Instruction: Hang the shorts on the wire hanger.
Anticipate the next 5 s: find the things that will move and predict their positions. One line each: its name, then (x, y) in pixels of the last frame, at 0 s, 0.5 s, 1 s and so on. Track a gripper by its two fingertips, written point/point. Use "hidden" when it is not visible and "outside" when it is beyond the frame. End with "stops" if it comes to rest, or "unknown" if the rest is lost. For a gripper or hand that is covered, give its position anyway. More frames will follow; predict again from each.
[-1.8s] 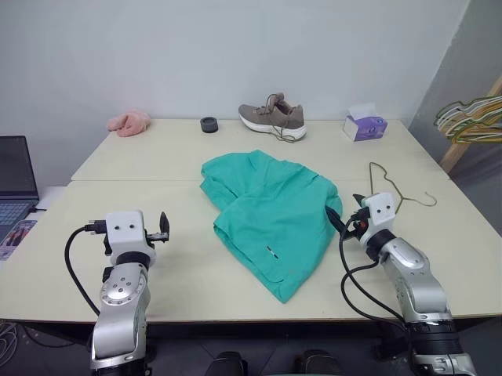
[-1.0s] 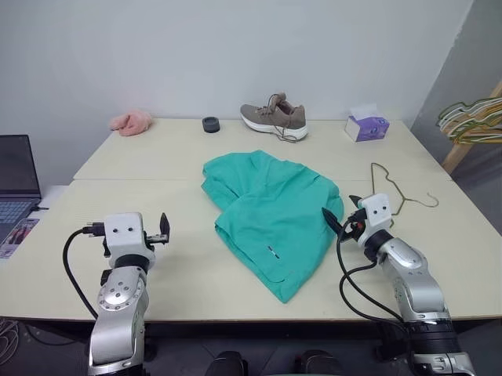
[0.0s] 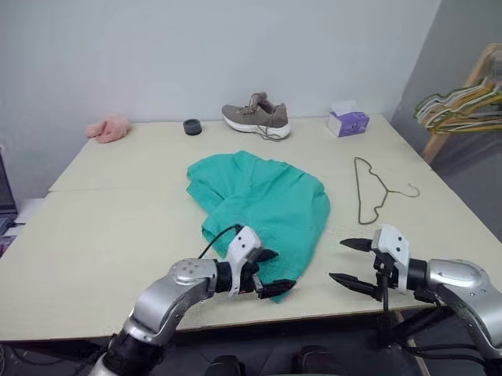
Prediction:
teal shorts: (260, 215) (250, 214) (241, 204) (234, 192) (229, 185) (230, 174) (232, 137) (233, 100) (230, 128) (240, 226) (241, 234)
olive green wire hanger: (376, 190) (364, 188) (358, 186) (359, 186) (360, 186) (362, 186) (362, 181) (362, 176) (357, 178) (362, 187) (369, 189)
left gripper: (278, 254)/(296, 282) (274, 262)/(283, 276) (244, 247)/(246, 252) (206, 207)/(209, 210) (185, 183)/(187, 186) (182, 170)/(183, 173) (171, 108)/(173, 111) (161, 45)/(163, 49) (142, 114)/(145, 118) (160, 277)/(163, 282) (171, 278)/(174, 292)
right gripper: (329, 273)/(340, 242) (330, 268)/(343, 236) (322, 260)/(334, 227) (295, 236)/(307, 208) (286, 205)/(294, 189) (305, 153)/(307, 150) (313, 101)/(314, 98) (320, 50)/(322, 46) (312, 107)/(312, 104) (309, 251)/(307, 248) (319, 277)/(311, 262)

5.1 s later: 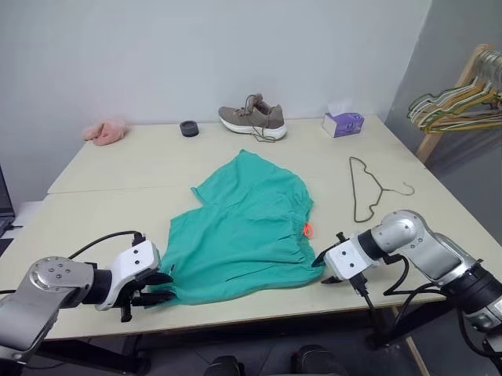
teal shorts: (242, 235) (243, 238) (234, 241) (230, 243) (226, 245) (223, 246) (223, 246) (223, 246) (220, 248) stops
olive green wire hanger: (370, 190) (374, 190) (361, 186) (363, 192) (366, 197) (363, 198) (348, 188) (333, 177) (267, 202) (256, 208) (252, 213)
left gripper: (173, 279)/(177, 295) (191, 234)/(202, 267) (211, 208)/(226, 237) (216, 206)/(230, 236) (221, 205)/(233, 236) (223, 201)/(236, 232) (213, 189)/(229, 215) (203, 177)/(223, 198) (204, 212)/(217, 227) (220, 240)/(224, 250) (213, 247)/(220, 253)
right gripper: (321, 282)/(311, 265) (312, 248)/(311, 209) (351, 201)/(376, 188) (361, 209)/(381, 199) (371, 217)/(385, 210) (374, 220)/(382, 217) (372, 210)/(376, 207) (369, 200)/(370, 197) (312, 194)/(311, 191) (300, 197)/(300, 193) (299, 203)/(298, 200)

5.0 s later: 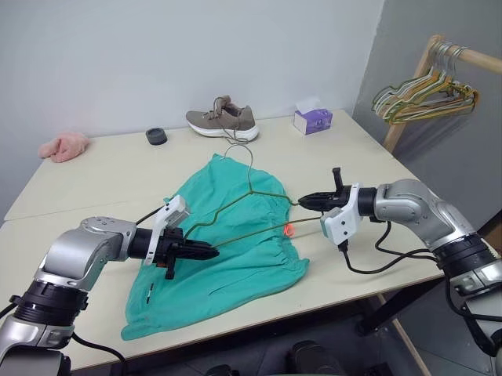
olive green wire hanger: (252, 213) (262, 215) (269, 219) (272, 223) (291, 223) (322, 225) (345, 225) (314, 215) (336, 227) (336, 233) (319, 231)
left gripper: (213, 247)/(220, 253) (219, 241)/(224, 248) (223, 239)/(226, 245) (225, 240)/(228, 248) (208, 200)/(218, 213) (199, 195)/(213, 214) (195, 201)/(211, 225) (186, 201)/(205, 224) (185, 208)/(202, 231) stops
right gripper: (299, 203)/(298, 200) (306, 229)/(308, 206) (308, 249)/(310, 222) (311, 248)/(311, 239) (329, 255)/(330, 251) (351, 266)/(360, 253) (363, 273)/(379, 250) (335, 266)/(336, 262) (351, 280)/(353, 277) (350, 285)/(351, 282) (336, 280)/(337, 277)

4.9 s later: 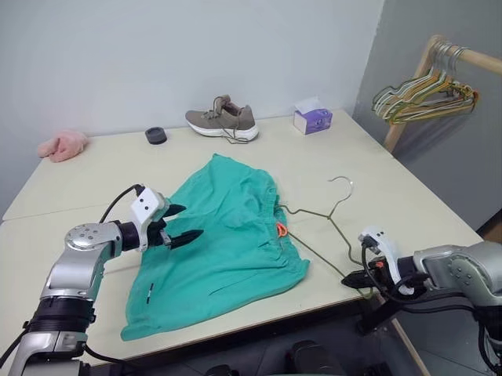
teal shorts: (216, 249) (216, 249) (215, 240) (209, 246) (205, 252) (202, 253) (201, 254) (201, 255) (201, 255) (206, 257) (217, 260)
olive green wire hanger: (323, 233) (304, 223) (299, 191) (265, 196) (246, 208) (238, 211) (233, 212) (235, 212) (237, 211) (237, 208) (237, 205)
left gripper: (187, 208)/(204, 231) (188, 209)/(206, 232) (182, 194)/(203, 215) (187, 169)/(203, 197) (195, 182)/(200, 217) (194, 200)/(198, 236) (192, 213)/(198, 230) (195, 223)/(200, 228) (197, 224)/(202, 228) (195, 224)/(200, 228) (189, 228)/(195, 232)
right gripper: (341, 283)/(343, 280) (314, 267)/(315, 264) (309, 237)/(311, 234) (297, 225)/(298, 222) (291, 222)/(292, 218) (288, 219)/(288, 215) (284, 220)/(284, 216) (318, 235)/(319, 215) (302, 253)/(312, 226) (279, 254)/(293, 235) (294, 235)/(301, 226)

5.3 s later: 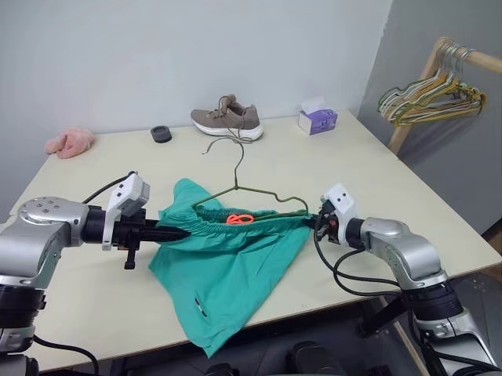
teal shorts: (224, 262) (221, 261) (217, 258) (215, 255) (217, 254) (222, 255) (226, 261) (228, 265) stops
olive green wire hanger: (238, 204) (231, 192) (224, 177) (215, 163) (218, 173) (223, 192) (225, 207) (227, 220) (231, 224) (236, 224) (238, 224)
left gripper: (186, 230)/(191, 234) (183, 221)/(189, 224) (180, 209)/(185, 211) (178, 201)/(183, 204) (178, 211)/(183, 214) (174, 224)/(179, 227) (167, 229)/(172, 233) (164, 233)/(170, 237) (179, 232)/(184, 236) (184, 233)/(189, 237) (181, 226)/(190, 233)
right gripper: (303, 223)/(305, 220) (296, 225)/(301, 217) (287, 227)/(296, 214) (266, 221)/(280, 205) (270, 214)/(275, 209) (286, 210)/(289, 206) (295, 217)/(296, 214) (296, 223)/(297, 220) (276, 225)/(280, 219) (281, 231)/(288, 217) (265, 235)/(272, 222)

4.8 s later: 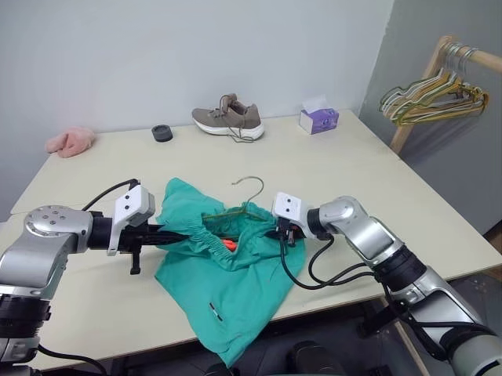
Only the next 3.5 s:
teal shorts: (228, 266) (229, 266) (246, 266) (335, 239) (442, 226) (476, 229) stops
olive green wire hanger: (237, 225) (239, 222) (277, 209) (376, 192) hidden hidden hidden hidden
left gripper: (184, 233)/(190, 237) (177, 215)/(190, 226) (151, 170)/(166, 181) (243, 187)/(257, 214) (313, 166)/(329, 200) (350, 156)/(366, 196) (378, 152)/(393, 198) (391, 155)/(405, 203)
right gripper: (264, 234)/(273, 216) (268, 235)/(271, 231) (300, 237)/(302, 233) (369, 230)/(372, 226) outside outside outside outside

